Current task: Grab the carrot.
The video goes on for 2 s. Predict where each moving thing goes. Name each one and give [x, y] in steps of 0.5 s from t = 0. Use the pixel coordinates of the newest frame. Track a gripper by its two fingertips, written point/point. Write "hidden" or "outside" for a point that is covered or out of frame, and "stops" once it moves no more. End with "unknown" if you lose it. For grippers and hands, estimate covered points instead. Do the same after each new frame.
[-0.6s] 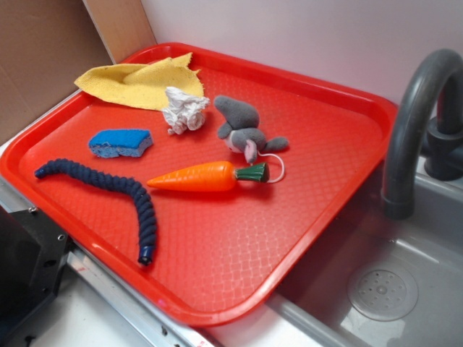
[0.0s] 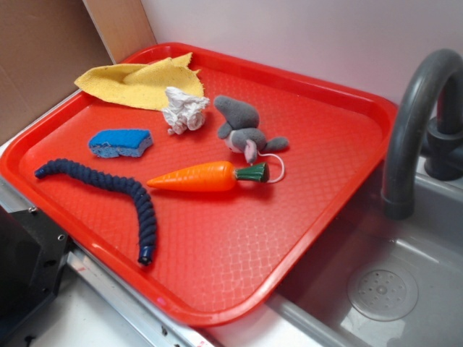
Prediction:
gray plush animal: [246, 130] [246, 130] [246, 130] [255, 131] [271, 134]
robot's right gripper: outside [55, 48]/[57, 77] [169, 120]/[175, 158] [197, 165]/[198, 201] [201, 174]/[201, 203]

